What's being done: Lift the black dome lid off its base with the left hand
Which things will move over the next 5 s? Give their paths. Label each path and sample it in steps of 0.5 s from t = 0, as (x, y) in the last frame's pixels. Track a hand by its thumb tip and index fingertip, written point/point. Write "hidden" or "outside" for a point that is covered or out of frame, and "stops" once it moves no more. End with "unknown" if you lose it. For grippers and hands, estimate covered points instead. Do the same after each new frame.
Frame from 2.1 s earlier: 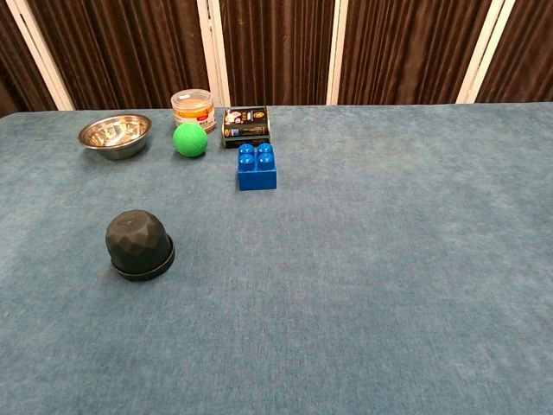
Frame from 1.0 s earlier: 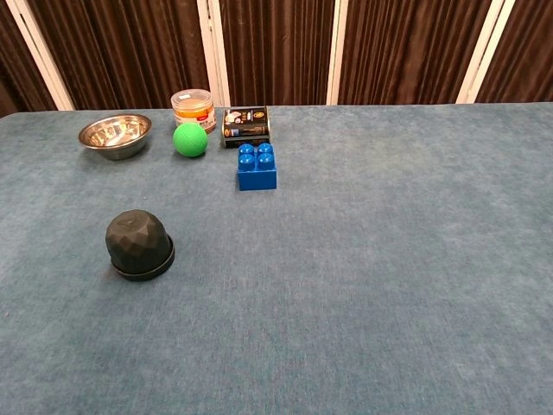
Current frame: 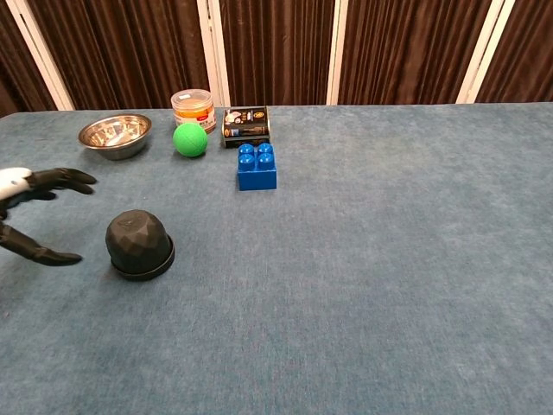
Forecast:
black faceted dome lid: (138, 242) (138, 242) (138, 242) (137, 244) (129, 238) (112, 188) (91, 113) (97, 128) (75, 117) (30, 97) (22, 111)
black round base tray: (143, 257) (143, 257) (143, 257) (142, 258) (136, 251) (118, 196) (93, 113) (113, 147) (105, 148) (43, 113) (28, 124)
left robot hand: (81, 259)/(96, 181) (131, 274)/(145, 197) (149, 281)/(162, 205) (149, 283)/(163, 210) (142, 276)/(153, 213) (120, 228)/(141, 166) (90, 155)/(130, 88) (109, 171)/(131, 103) (84, 140)/(113, 100) (34, 142)/(64, 78) (22, 164)/(55, 91)

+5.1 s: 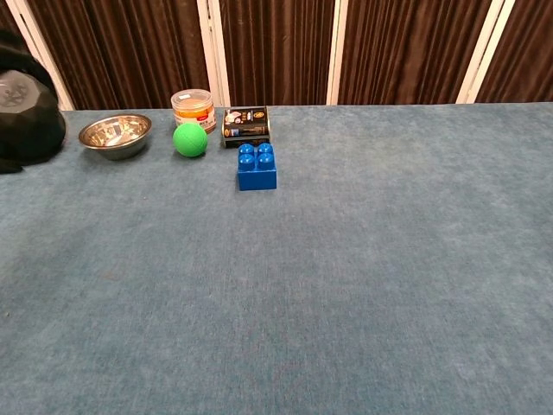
black faceted dome lid: (22, 115) (47, 110) (31, 115) (24, 165) (78, 204) (120, 212) (141, 219) (143, 230) (142, 232) (142, 232) (156, 203)
black round base tray: (29, 129) (72, 135) (46, 132) (28, 177) (86, 218) (125, 225) (146, 233) (147, 245) (146, 246) (146, 246) (150, 244)
left robot hand: (22, 169)/(55, 95) (62, 141)/(78, 93) (43, 155)/(58, 96) (21, 210)/(53, 145) (87, 245)/(102, 181) (130, 249)/(140, 190) (150, 256)/(165, 196) (149, 259)/(170, 194) (146, 249)/(167, 182) (145, 248)/(162, 196) (159, 220)/(172, 173)

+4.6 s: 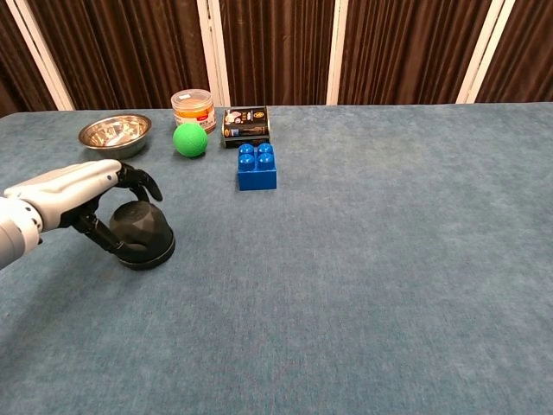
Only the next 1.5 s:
black faceted dome lid: (142, 232) (159, 196) (200, 220) (232, 239)
left robot hand: (145, 248)/(161, 200) (162, 213)/(175, 166) (200, 234)/(215, 164) (231, 251)/(246, 163)

